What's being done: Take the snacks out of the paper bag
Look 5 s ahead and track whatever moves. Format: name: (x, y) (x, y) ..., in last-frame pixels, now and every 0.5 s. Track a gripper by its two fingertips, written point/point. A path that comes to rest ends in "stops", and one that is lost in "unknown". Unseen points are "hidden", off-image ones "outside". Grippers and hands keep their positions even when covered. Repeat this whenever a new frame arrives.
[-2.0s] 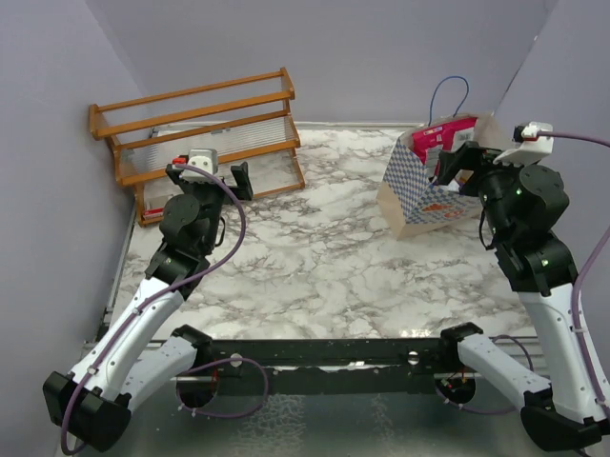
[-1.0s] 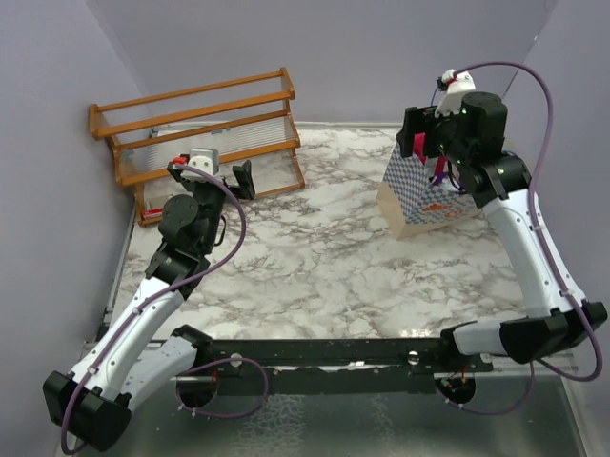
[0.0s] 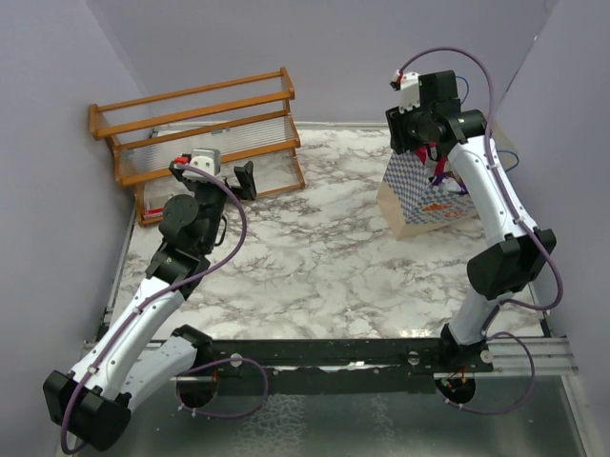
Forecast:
blue checkered paper bag: (438, 179) (430, 178) (361, 183) (335, 201) stops
pink chip bag: (438, 150) (423, 150) (344, 155) (317, 175) (312, 181) (311, 181) (311, 183) (311, 183) (311, 183) (320, 162) (390, 146)
purple snack pouch: (446, 184) (444, 182) hidden hidden (336, 200) (336, 203) (335, 205) hidden (335, 205) stops
robot's left gripper: (212, 156)/(251, 160) (213, 156)/(252, 160) (209, 158)/(248, 161) (183, 162)/(218, 150) (247, 138)/(281, 133) (272, 144)/(277, 143) (284, 145)/(284, 145) (282, 152)/(282, 152) (280, 158)/(280, 158) stops
robot's right gripper: (391, 145)/(404, 140) (381, 143)/(384, 141) (304, 200)/(306, 197) (287, 242)/(295, 225) (329, 205)/(362, 177) (306, 190)/(342, 172) (294, 176)/(320, 166) (299, 184)/(317, 177) (307, 178)/(310, 177) (316, 154)/(318, 153) (413, 66)/(416, 66)

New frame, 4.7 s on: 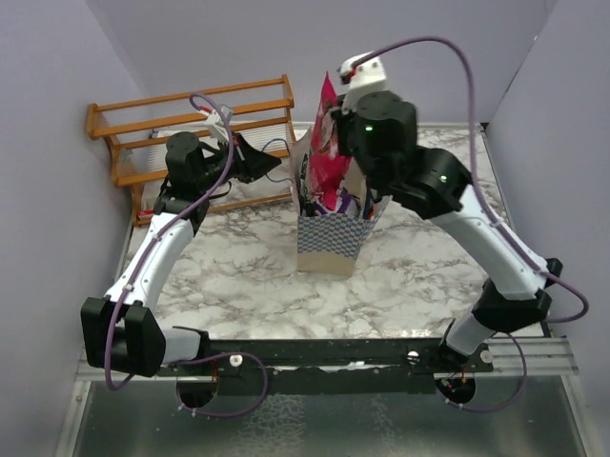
blue checkered paper bag: (336, 201) (336, 200) (336, 199) (336, 199) (336, 199) (336, 199) (336, 199) (336, 199) (336, 199) (333, 198) (308, 202)
pink chip bag: (328, 145) (437, 147) (488, 160) (421, 194) (416, 165) (409, 147) (419, 170) (419, 173) stops
blue Kettle chip bag: (304, 187) (304, 187) (304, 187) (304, 187) (304, 187) (304, 187) (304, 187) (304, 187) (304, 187) (304, 185) (288, 184)
purple snack pouch: (335, 204) (335, 204) (335, 204) (335, 204) (335, 204) (335, 204) (335, 204) (335, 204) (335, 204) (334, 203) (316, 210)
dark blue Burts chip bag: (367, 205) (367, 205) (367, 205) (366, 205) (366, 205) (366, 205) (366, 205) (366, 205) (366, 205) (363, 206) (337, 222)
orange candy packet: hidden hidden (370, 214) (370, 214) (370, 214) (370, 214) (370, 214) (370, 214) (370, 214) (367, 216) (337, 232)
robot's left gripper: (281, 158)/(281, 158) (281, 158)/(281, 158) (280, 159)/(280, 159) (280, 160)/(280, 160) (279, 160)/(279, 160) (277, 159)/(277, 159) (277, 150)/(277, 150) (278, 146)/(280, 146) (282, 139)/(283, 138) (286, 132)/(286, 132) (263, 116)/(263, 116)
robot's right gripper: (338, 119)/(340, 119) (486, 69)/(488, 69) (450, 145)/(452, 145) (435, 148)/(436, 148) (409, 130)/(410, 130) (440, 149)/(441, 149) (436, 165)/(455, 181) (411, 150)/(427, 153) (379, 168)/(389, 164) (348, 168)/(353, 164) (344, 179)/(344, 178)

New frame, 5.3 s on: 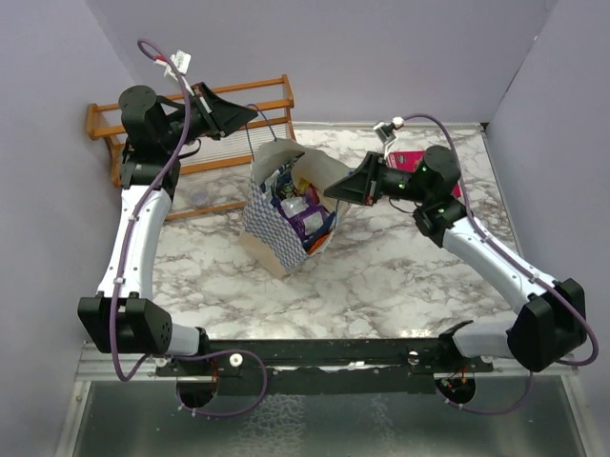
blue checkered paper bag: (294, 205) (285, 202) (291, 215) (289, 217) (288, 220) (286, 221) (284, 223) (284, 222) stops
blue Kettle chip bag: (278, 184) (268, 186) (265, 196) (264, 195) (266, 198) (269, 197) (272, 196) (291, 191) (371, 145) (412, 156) (408, 174)
purple snack pouch: (304, 215) (290, 215) (290, 225) (290, 226) (290, 227) (289, 227) (288, 227) (279, 226) stops
dark blue Burts chip bag: (321, 231) (303, 229) (305, 242) (307, 243) (310, 244) (310, 243) (310, 241) (309, 238) stops
orange candy packet: (318, 243) (301, 237) (304, 252) (305, 254) (308, 255) (309, 252) (310, 250) stops
robot's left gripper: (254, 109)/(254, 109) (257, 133)/(257, 133) (256, 136)/(256, 136) (255, 134)/(255, 134) (254, 134)/(254, 134) (254, 135)/(254, 135) (253, 139)/(253, 139) (250, 138)/(250, 138) (247, 137)/(247, 137) stops
robot's right gripper: (325, 191)/(326, 191) (327, 213)/(330, 210) (367, 190)/(390, 181) (303, 189)/(323, 182) (265, 187)/(286, 196) (263, 185)/(275, 193) (269, 190)/(270, 190) (280, 175)/(281, 176) (356, 129)/(357, 129) (422, 118)/(424, 118) (406, 153)/(408, 154)

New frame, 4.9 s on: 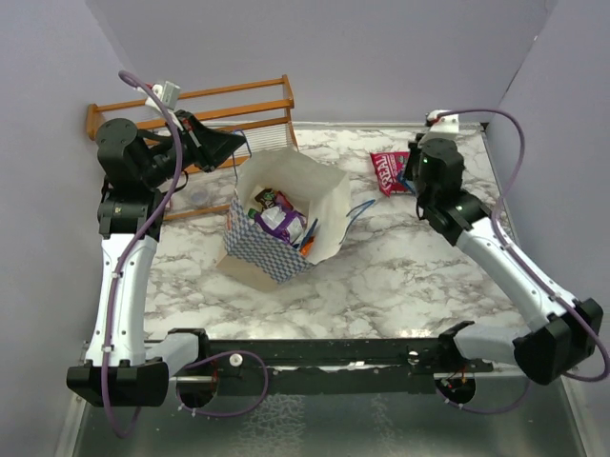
blue checkered paper bag: (285, 217) (287, 219) (282, 217) (271, 213) (269, 224) (267, 239) (266, 247) (271, 251) (275, 248) stops
blue Kettle chip bag: (416, 173) (358, 187) (387, 225) (396, 228) stops
purple snack pouch: (281, 224) (286, 222) (282, 221) (270, 221) (269, 222) (270, 232) (273, 237) (280, 239) (287, 238) (281, 239) (285, 228)
dark blue Burts chip bag: (308, 236) (310, 236) (306, 237) (282, 244) (270, 251) (261, 261) (259, 267) hidden (275, 280) (279, 276) (283, 273)
green and yellow Fox's candy bag: (256, 217) hidden hidden (250, 213) (244, 218) (243, 229) (245, 234) (249, 237) (251, 245) (252, 249) (255, 248)
brown M&M's packet: (270, 200) (271, 200) (270, 199) (273, 192) (275, 194) (280, 205) (287, 213) (287, 221) (284, 224) (274, 225) (275, 229)
orange candy packet: (307, 246) (310, 246) (304, 247) (277, 254) (271, 258) (262, 270) (264, 275) (275, 287) (281, 290) (286, 286) (287, 283)
robot's left gripper: (244, 135)/(244, 135) (241, 131)/(241, 131) (232, 127)/(232, 127) (232, 115)/(232, 115) (245, 142)/(245, 142) (246, 148)/(246, 148) (248, 154)/(248, 154) (249, 159)/(249, 159) stops
robot's right gripper: (411, 151)/(412, 151) (374, 186)/(375, 186) (417, 233)/(421, 235) (411, 197)/(430, 203) (332, 212)/(343, 196) (269, 259)/(280, 246) (257, 251)/(271, 241) (247, 240)/(275, 226) (259, 237)/(265, 234) (255, 222)/(258, 220) (264, 209)/(267, 207)

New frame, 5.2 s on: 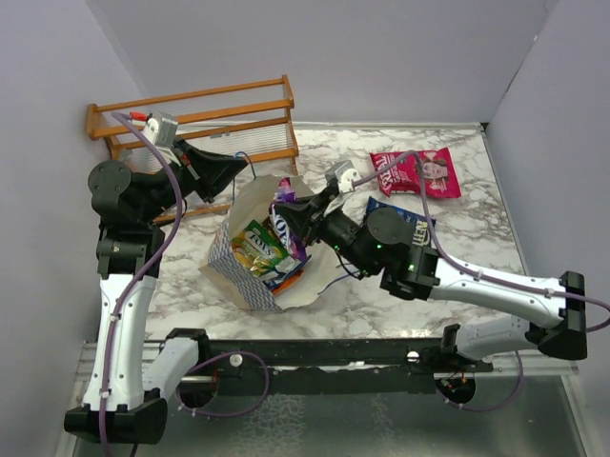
blue checkered paper bag: (273, 244) (273, 240) (274, 240) (275, 241) (278, 238) (283, 231) (281, 231) (280, 232) (278, 235) (276, 240) (276, 247)
purple snack pouch: (289, 220) (368, 180) (416, 204) (421, 225) (423, 235) stops
dark blue Burts chip bag: (284, 272) (285, 271) (285, 271) (289, 271) (296, 265) (305, 253) (303, 252) hidden hidden hidden (279, 268)
green and yellow Fox's candy bag: (256, 248) (256, 248) (255, 248) (260, 248) (266, 242) (271, 231) (272, 231) (276, 228) (267, 230) (258, 235) (263, 240)
brown M&M's packet: (277, 231) (282, 234) (282, 234) (283, 234) (283, 228) (282, 218) (280, 217) (282, 218) (287, 221) (291, 223) (293, 223)
orange candy packet: (287, 282) (284, 281) (284, 281) (287, 281) (294, 274) (304, 261) (303, 259) hidden hidden hidden (270, 276)
robot's left gripper: (246, 159)/(246, 159) (246, 159)/(246, 159) (246, 157)/(246, 157) (248, 154)/(248, 154) (249, 146)/(249, 146) (253, 143)/(253, 143) (265, 146)/(265, 146) (276, 152)/(276, 152) (276, 151)/(276, 151) (277, 169)/(277, 169) (279, 192)/(279, 192)
robot's right gripper: (274, 205)/(277, 202) (357, 154)/(361, 152) (421, 166)/(425, 166) (425, 210)/(428, 211) (410, 201)/(429, 205) (380, 179)/(401, 174) (322, 249)/(326, 228) (292, 280)/(294, 270) (272, 278)/(272, 277) (248, 284)/(254, 268) (295, 288)/(301, 258)

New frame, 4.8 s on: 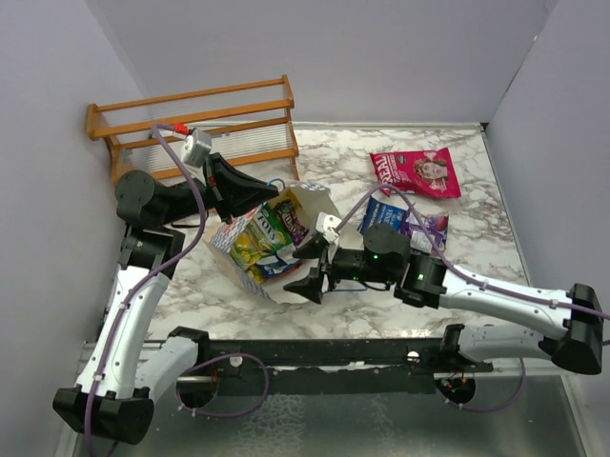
blue checkered paper bag: (275, 243) (276, 252) (279, 261) (277, 264) (277, 262) (278, 263) (278, 258) (279, 253) (279, 254) stops
dark blue Burts chip bag: (280, 263) (278, 275) (273, 280) (269, 279) (273, 275) (279, 274) (295, 261) (339, 218) (371, 161) (369, 161) (369, 179)
green and yellow Fox's candy bag: (260, 238) (266, 243) (267, 243) (266, 241) (264, 244) (265, 251) stops
brown M&M's packet: (291, 222) (296, 225) (301, 228) (298, 229) (297, 230) (300, 233) stops
orange candy packet: (272, 273) (267, 280) (264, 283) (262, 282) (263, 281) (267, 282) (266, 279) stops
robot's left gripper: (278, 189)/(278, 189) (280, 194)/(280, 194) (279, 192)/(279, 192) (278, 194)/(278, 194) (277, 195)/(277, 195) (276, 193)/(276, 193) (266, 178)/(266, 178) (256, 170)/(256, 170) stops
robot's right gripper: (284, 287)/(291, 257) (302, 280)/(302, 260) (303, 290)/(297, 270) (292, 286)/(289, 278) (292, 272)/(292, 271) (293, 262)/(293, 261) (297, 252)/(297, 251) (353, 214)/(354, 212) (419, 136)/(421, 135) (417, 145)/(419, 144) (379, 172)/(380, 172)

